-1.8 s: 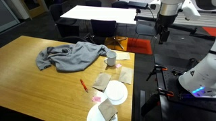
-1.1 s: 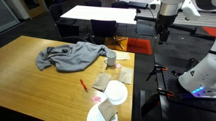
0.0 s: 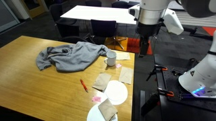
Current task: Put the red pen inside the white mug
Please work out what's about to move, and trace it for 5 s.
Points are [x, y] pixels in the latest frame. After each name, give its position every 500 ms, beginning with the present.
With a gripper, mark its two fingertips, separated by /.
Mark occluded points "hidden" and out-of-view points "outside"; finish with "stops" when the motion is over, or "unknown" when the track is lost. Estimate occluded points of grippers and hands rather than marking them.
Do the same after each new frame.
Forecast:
gripper: [140, 45]/[140, 56] [124, 57]/[119, 70] [108, 67]/[98, 77] [100, 70]/[88, 78] [97, 75]/[86, 83] [96, 76]/[85, 84] [94, 77]/[84, 85] [92, 79]/[81, 85] [91, 81]/[81, 87] stops

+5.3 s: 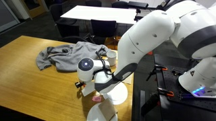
red pen: [84, 86] [84, 86] hidden hidden [80, 75] [83, 69] [91, 67] [99, 65] [100, 65] [100, 63] hidden
gripper: [89, 81]/[81, 86] [87, 82]/[83, 85] [84, 83]/[82, 84] [80, 81]/[78, 81] [79, 74]/[78, 75] [82, 67]/[80, 68] [89, 65]/[88, 66] [98, 64]/[97, 65] [98, 64]/[97, 65] [98, 60]/[97, 62] [99, 53]/[97, 54]

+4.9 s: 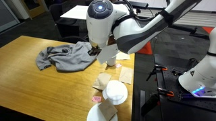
gripper: [99, 54]/[97, 55] [103, 46]/[101, 47] [109, 40]/[107, 41] [110, 37]/[109, 37] [106, 35]/[105, 35] [110, 33]/[109, 33] [114, 37]/[112, 37] [114, 37]/[112, 37] [115, 39]/[113, 39] [114, 42]/[112, 42] [112, 46]/[111, 46]

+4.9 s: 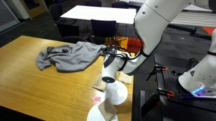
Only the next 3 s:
gripper: [112, 45]/[111, 45] [112, 48]/[111, 48] [114, 50]/[111, 51] [117, 51]/[108, 53] [116, 48]/[106, 49] [117, 38]/[106, 39] [121, 29]/[109, 30]

